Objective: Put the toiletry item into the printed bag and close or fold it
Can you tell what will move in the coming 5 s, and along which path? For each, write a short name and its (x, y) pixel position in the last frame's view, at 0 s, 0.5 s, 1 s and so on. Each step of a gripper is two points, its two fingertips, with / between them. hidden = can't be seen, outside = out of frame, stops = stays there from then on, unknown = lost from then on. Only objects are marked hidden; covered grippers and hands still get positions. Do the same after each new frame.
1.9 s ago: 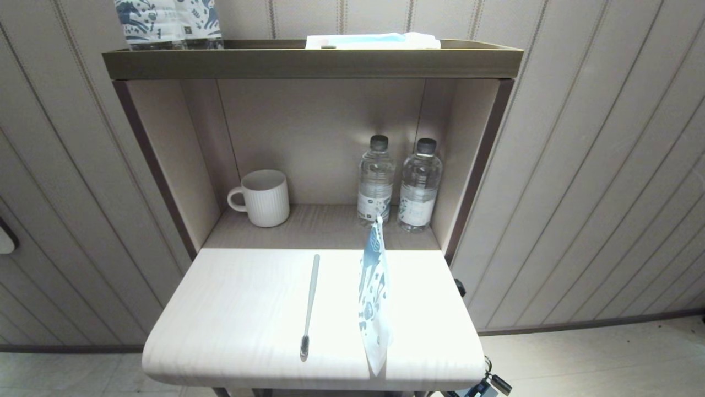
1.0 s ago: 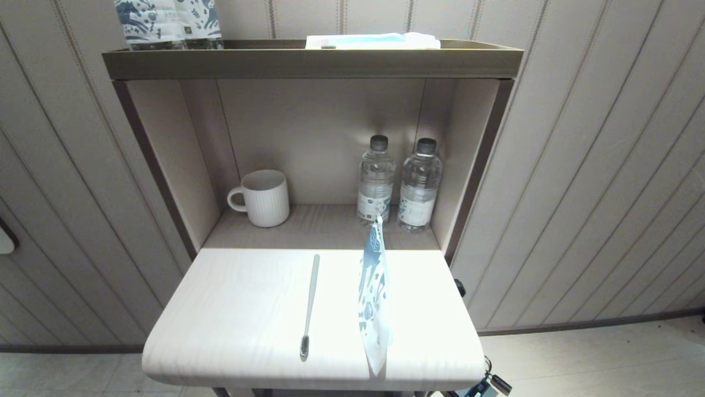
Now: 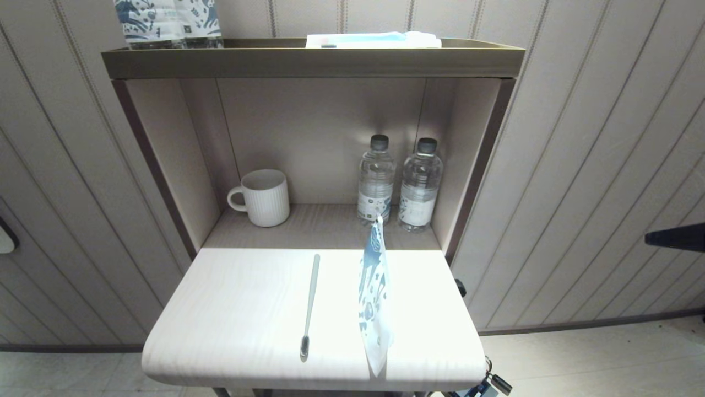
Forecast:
white zip bag with blue leaf print: (374, 298) (374, 298) (374, 298) (374, 298) hidden (374, 298) (374, 298) (380, 295) (361, 292) (337, 288) (358, 336)
robot's left gripper: outside outside (239, 288)/(273, 305) (310, 333)/(395, 362) (344, 314)/(427, 340) (353, 324)/(437, 355) (357, 313)/(433, 338) (385, 325)/(386, 326) (383, 310)/(385, 311) (320, 313)/(322, 314) outside
robot's right gripper: (644, 237)/(646, 237) (612, 244)/(615, 245) (595, 251)/(597, 252) (581, 260)/(583, 260) (561, 255)/(563, 255) (556, 260)/(558, 260) (553, 259)/(555, 259) (546, 257)/(548, 258) (544, 255)/(546, 255) (565, 253)/(566, 253) (581, 281)/(582, 280)

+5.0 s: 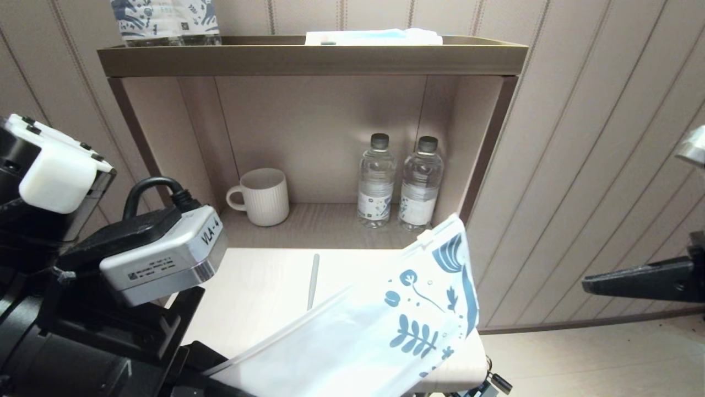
white zip bag with blue leaf print: (358, 336) (404, 315) (446, 328) (413, 308) (379, 289) (397, 325) (417, 375) (425, 396) stops
robot's left gripper: outside (332, 356)/(332, 360) (352, 355)/(352, 359) (312, 327)/(312, 331) (303, 307)/(303, 310) (306, 331)/(306, 335) outside outside outside stops
robot's right gripper: (581, 281)/(582, 280) (596, 251)/(595, 250) (549, 224)/(549, 223) (573, 229)/(571, 225) (570, 260)/(557, 227) (555, 304)/(525, 240) (527, 339)/(488, 254) outside/(471, 300) outside/(464, 312) outside/(453, 317) outside/(451, 318)

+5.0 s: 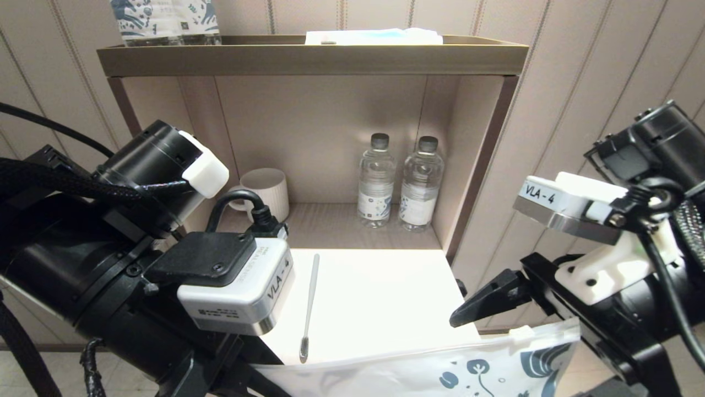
white zip bag with blue leaf print: (421, 395) (421, 396) (411, 390) (410, 396) (411, 395) (400, 379) (385, 322) (382, 278) (378, 278) (349, 293) (319, 296)
robot's left gripper: outside outside outside outside (315, 368)/outside (335, 271)/(325, 352) (336, 232)/(350, 294) (322, 204)/(352, 243) (319, 198)/(343, 243) (326, 200)/(339, 242) (324, 199)/(335, 238)
robot's right gripper: outside/(451, 318) outside/(453, 318) (483, 389)/(463, 345) (470, 370)/(468, 365) (469, 375)/(467, 371) (460, 372)/(459, 368) (445, 346)/(444, 342) (423, 272)/(423, 270) (424, 283)/(425, 281) (385, 294)/(386, 291) (371, 296)/(371, 294)

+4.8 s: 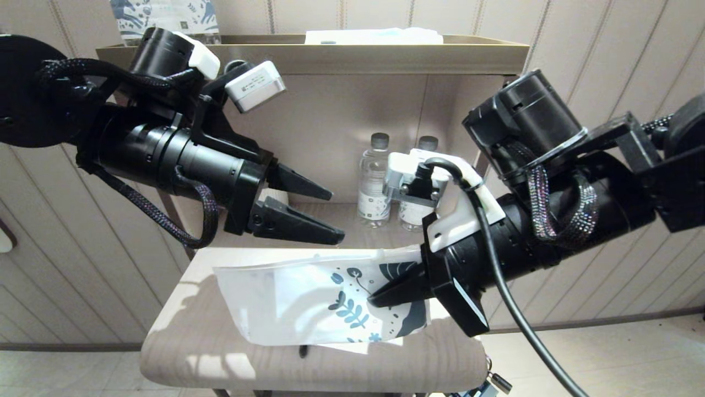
white zip bag with blue leaf print: (324, 297) (313, 296) (302, 295) (295, 291) (290, 286) (286, 282) (283, 278) (282, 275) (284, 274) (286, 273) (301, 274)
robot's left gripper: (326, 198)/(337, 238) (327, 197)/(338, 235) (331, 199)/(338, 238) (335, 214)/(329, 261) (337, 211)/(332, 257) (338, 213)/(331, 260) (337, 215)/(328, 264) (336, 225)/(328, 259) (333, 237)/(332, 239) (332, 241)/(332, 243) (320, 234)/(320, 236)
robot's right gripper: (372, 297)/(372, 294) (366, 296)/(366, 294) (350, 294)/(351, 292) (349, 293)/(349, 290) (348, 291)/(349, 289) (336, 281)/(336, 279) (330, 275)/(331, 273) (328, 276)/(329, 274) (328, 274)/(329, 272) (328, 273)/(329, 271) (352, 273)/(352, 271)

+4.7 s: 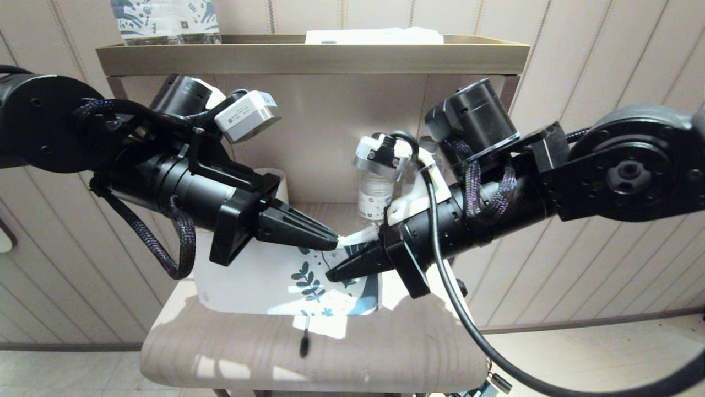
white zip bag with blue leaf print: (286, 272) (308, 276) (329, 279) (346, 281) (346, 283) (345, 282) (338, 273) (337, 276) (333, 276) (307, 281) (293, 287)
robot's left gripper: (331, 243)/(330, 245) (317, 230)/(317, 231) (286, 234)/(286, 236) (259, 255)/(259, 257) (246, 257)/(246, 259) (250, 252)/(242, 279) (260, 257)/(248, 298) (260, 265)/(253, 289) (255, 281)/(255, 282) (257, 286)/(256, 287) (258, 287)/(257, 288)
robot's right gripper: (332, 272)/(332, 270) (359, 274)/(359, 272) (387, 273)/(387, 271) (401, 277)/(401, 275) (404, 280)/(404, 278) (402, 282)/(402, 280) (396, 268)/(396, 266) (394, 277)/(394, 275) (388, 275)/(388, 273) (337, 290)/(337, 288) (314, 295)/(315, 293)

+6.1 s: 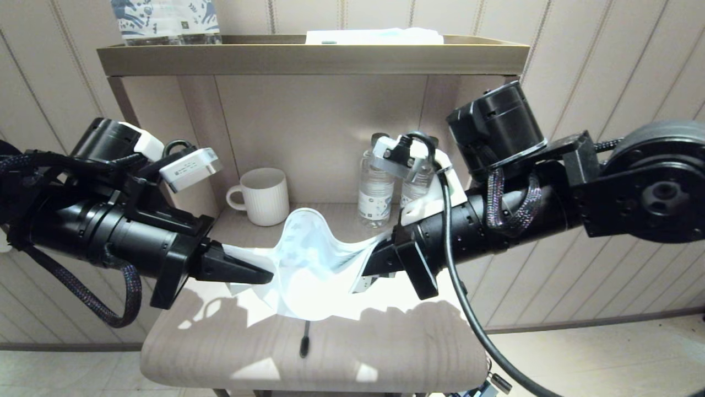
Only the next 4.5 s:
white zip bag with blue leaf print: (307, 269) (310, 265) (307, 250) (283, 230) (258, 218) (238, 211) (233, 204) (236, 201) (242, 204) (247, 205)
robot's left gripper: (269, 278)/(269, 279) (270, 278)/(270, 279) (257, 258)/(257, 259) (223, 234)/(223, 235) (201, 222)/(202, 222) (189, 221)/(190, 222) (189, 217)/(189, 217) (190, 210)/(191, 211) (200, 216)/(200, 216) (201, 217)/(201, 217)
robot's right gripper: (341, 270)/(342, 267) (332, 288)/(349, 259) (374, 288)/(394, 253) (391, 302)/(412, 260) (390, 303)/(417, 262) (351, 280)/(402, 254) (291, 269)/(352, 242) (288, 303)/(343, 275) (299, 290)/(351, 265) (312, 277)/(362, 252)

